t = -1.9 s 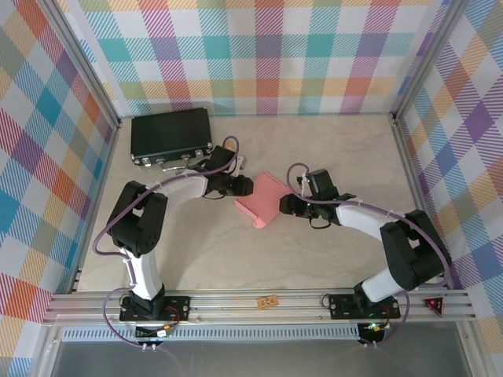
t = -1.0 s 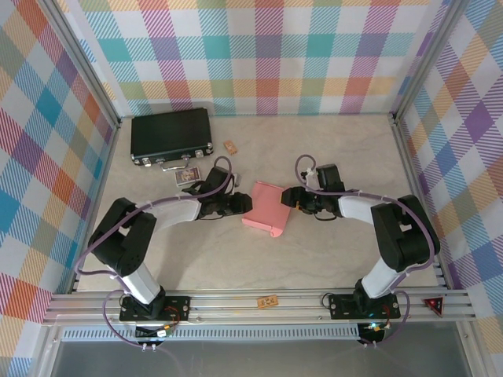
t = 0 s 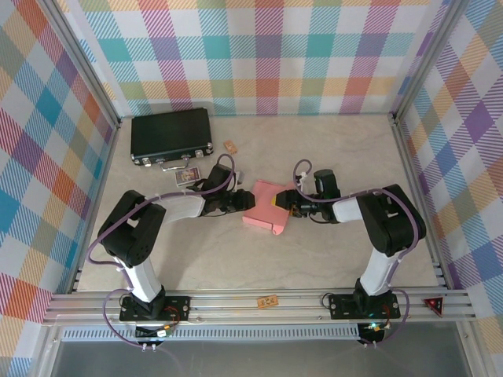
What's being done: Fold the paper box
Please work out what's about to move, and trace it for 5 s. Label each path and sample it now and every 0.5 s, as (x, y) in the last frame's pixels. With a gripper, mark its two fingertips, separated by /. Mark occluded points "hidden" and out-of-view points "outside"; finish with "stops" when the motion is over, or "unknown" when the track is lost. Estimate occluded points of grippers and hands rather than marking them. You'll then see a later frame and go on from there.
pink paper box: (268, 205) (268, 205) (268, 204) (268, 204) (269, 202) (267, 199) (263, 196) (261, 193) stops
robot's left gripper: (248, 205)/(254, 203) (248, 204)/(254, 202) (247, 202)/(254, 201) (249, 197)/(256, 196) (251, 199)/(255, 198) (250, 197)/(254, 196) (249, 205)/(253, 203) (246, 201)/(250, 199) (248, 190)/(253, 188) (253, 187)/(258, 186) (237, 172)/(243, 171)
robot's right gripper: (271, 203)/(277, 207) (270, 202)/(276, 206) (273, 206)/(280, 210) (273, 207)/(280, 211) (272, 207)/(279, 211) (270, 196)/(277, 200) (264, 184)/(270, 187) (265, 179)/(273, 182) (279, 199)/(287, 201) (267, 210)/(276, 213) (273, 205)/(282, 208)

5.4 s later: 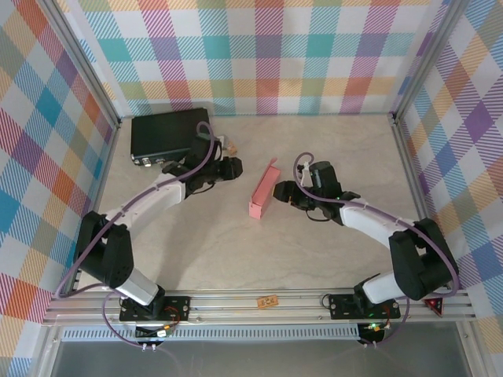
pink paper box: (264, 191) (264, 191) (264, 191) (264, 191) (264, 191) (265, 192) (265, 193) (265, 195) (265, 199) (266, 202) (267, 204)
robot's left gripper: (229, 167)/(238, 166) (222, 182)/(232, 181) (224, 183)/(234, 182) (226, 183)/(236, 182) (236, 170)/(255, 173) (250, 175)/(271, 186) (254, 179)/(271, 192) (257, 184)/(269, 196) (264, 190)/(271, 203) (268, 198)/(268, 213) (270, 195)/(269, 212)
robot's right gripper: (273, 192)/(284, 196) (266, 185)/(276, 191) (265, 187)/(274, 192) (266, 187)/(274, 192) (268, 181)/(279, 187) (307, 187)/(320, 195) (312, 198)/(325, 206) (312, 198)/(325, 206) (312, 200)/(325, 208) stops

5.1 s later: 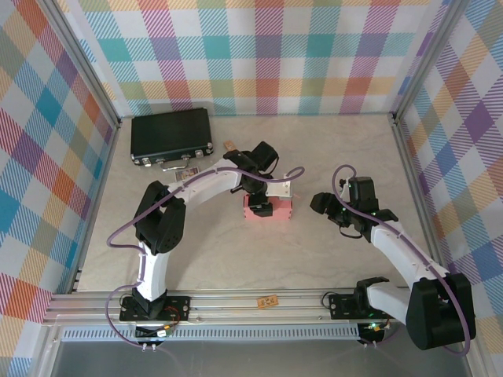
robot's left gripper: (270, 195)/(269, 212) (268, 193)/(268, 207) (268, 197)/(268, 209) (268, 193)/(268, 210) (267, 182)/(270, 202) (223, 161)/(240, 173) (217, 189)/(229, 196) (227, 196)/(237, 203) (232, 195)/(239, 201) stops
robot's right gripper: (313, 203)/(326, 211) (313, 204)/(326, 211) (313, 204)/(326, 212) (313, 204)/(326, 212) (313, 200)/(327, 207) (308, 184)/(321, 184) (304, 190)/(313, 185) (298, 199)/(307, 191) (294, 199)/(302, 192) stops

